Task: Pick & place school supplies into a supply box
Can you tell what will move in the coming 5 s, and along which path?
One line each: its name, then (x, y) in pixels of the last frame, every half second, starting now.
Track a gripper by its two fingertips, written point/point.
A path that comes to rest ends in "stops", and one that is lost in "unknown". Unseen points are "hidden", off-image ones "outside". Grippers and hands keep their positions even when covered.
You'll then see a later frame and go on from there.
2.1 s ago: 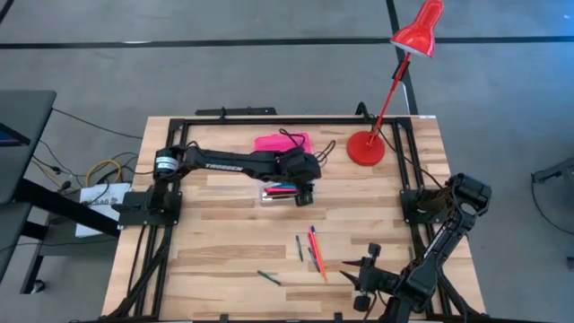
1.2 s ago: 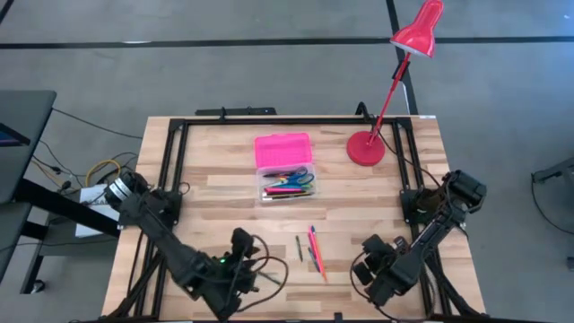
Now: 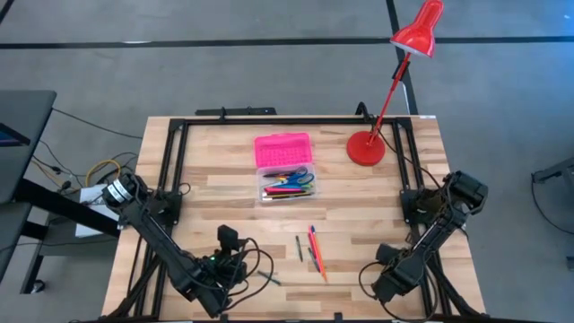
dark green pen: hidden hidden hidden hidden hidden hidden hidden (392, 244) (379, 235) (373, 226) (369, 222)
robot's left gripper: (249, 240)/(248, 250) (249, 240)/(248, 250) (250, 238)/(249, 249) (249, 239)/(249, 249) (249, 238)/(249, 249) (249, 239)/(249, 249) (250, 238)/(249, 248) (250, 238)/(249, 248) (258, 240)/(258, 249) (263, 235)/(264, 244) (263, 232)/(264, 243)
robot's right gripper: (411, 262)/(411, 261) (413, 262)/(413, 262) (415, 263)/(415, 263) (415, 263)/(415, 263) (417, 265)/(417, 265) (415, 266)/(415, 266) (410, 257)/(410, 257) (407, 247)/(407, 247) (377, 238)/(377, 238) (368, 219)/(368, 219) (356, 210)/(356, 210)

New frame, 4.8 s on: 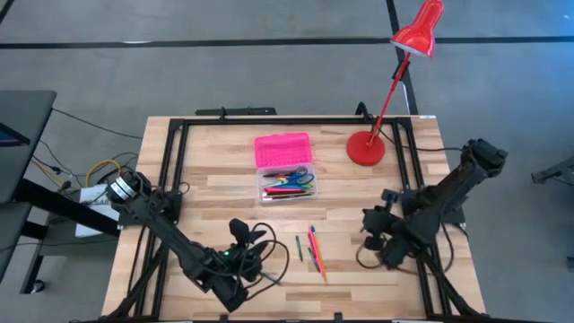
robot's left gripper: (266, 231)/(268, 242) (254, 231)/(255, 241) (250, 228)/(253, 238) (252, 223)/(254, 233) (254, 214)/(256, 225) stops
robot's right gripper: (363, 209)/(363, 209) (356, 206)/(356, 206) (358, 205)/(358, 205) (359, 205)/(359, 205) (360, 210)/(360, 210) (362, 219)/(361, 212) (363, 221)/(362, 213) (378, 217)/(378, 210) (375, 223)/(374, 216) (371, 224)/(370, 217) (370, 225)/(369, 218)

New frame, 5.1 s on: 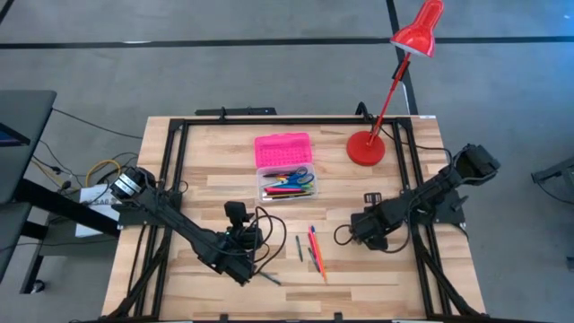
robot's right gripper: (370, 226)/(370, 219) (370, 228)/(370, 224) (365, 234)/(366, 230) (362, 235)/(363, 231) (362, 236)/(363, 232) (362, 236)/(363, 232) (362, 236)/(363, 232) (364, 237)/(364, 235) (363, 235)/(363, 234) stops

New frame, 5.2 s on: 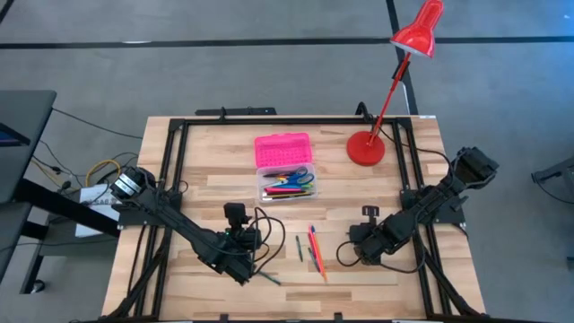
dark green pen: hidden hidden (356, 235) (341, 226) (311, 202) (297, 190) (297, 190) (300, 195) stops
robot's left gripper: (252, 217)/(253, 227) (252, 217)/(253, 228) (251, 218)/(252, 228) (244, 213)/(246, 224) (240, 221)/(242, 231) (231, 225)/(233, 234) (230, 227)/(233, 236) (235, 230)/(239, 240) (247, 214)/(251, 222) (252, 202)/(256, 210) (257, 215)/(258, 224)
robot's right gripper: (359, 234)/(359, 234) (358, 235)/(358, 235) (357, 236)/(357, 236) (346, 231)/(346, 231) (306, 198)/(306, 198) (299, 184)/(299, 184) (301, 187)/(302, 179) (294, 199)/(294, 190) (314, 210)/(314, 201) (328, 230)/(328, 221) (332, 230)/(333, 222)

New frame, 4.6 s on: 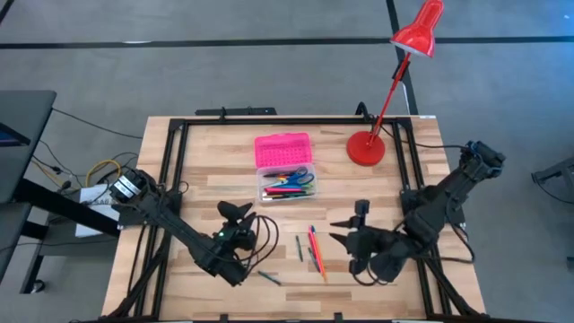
robot's left gripper: (252, 204)/(255, 212) (258, 216)/(259, 225) (265, 234)/(263, 244) (267, 247)/(264, 257) (272, 263)/(267, 274) (272, 265)/(267, 276) (273, 266)/(268, 277) (274, 265)/(269, 275) (272, 269)/(268, 281) (272, 274)/(268, 285) (273, 275)/(269, 286)
robot's right gripper: (329, 231)/(330, 223) (333, 229)/(334, 221) (339, 237)/(339, 229) (343, 245)/(343, 236) (343, 245)/(343, 237) (342, 243)/(342, 235) (342, 244)/(342, 235) (342, 243)/(342, 235) (341, 246)/(341, 238) stops

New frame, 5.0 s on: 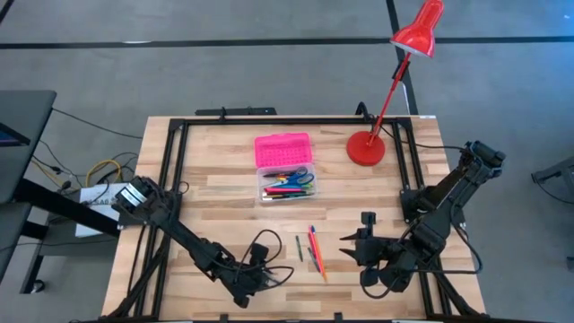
dark green pen: (269, 278) (269, 278) (269, 278) (270, 275) (270, 273) (269, 271) (271, 259) (275, 240) (280, 209) (282, 187) (282, 183)
robot's left gripper: (273, 275)/(269, 286) (273, 272)/(270, 283) (270, 270)/(268, 276) (266, 270)/(265, 272) (265, 270)/(265, 272) (266, 267)/(266, 268) (274, 255)/(274, 255) (277, 242)/(276, 242) (282, 207)/(282, 207) (283, 189)/(283, 189) (282, 179)/(282, 185)

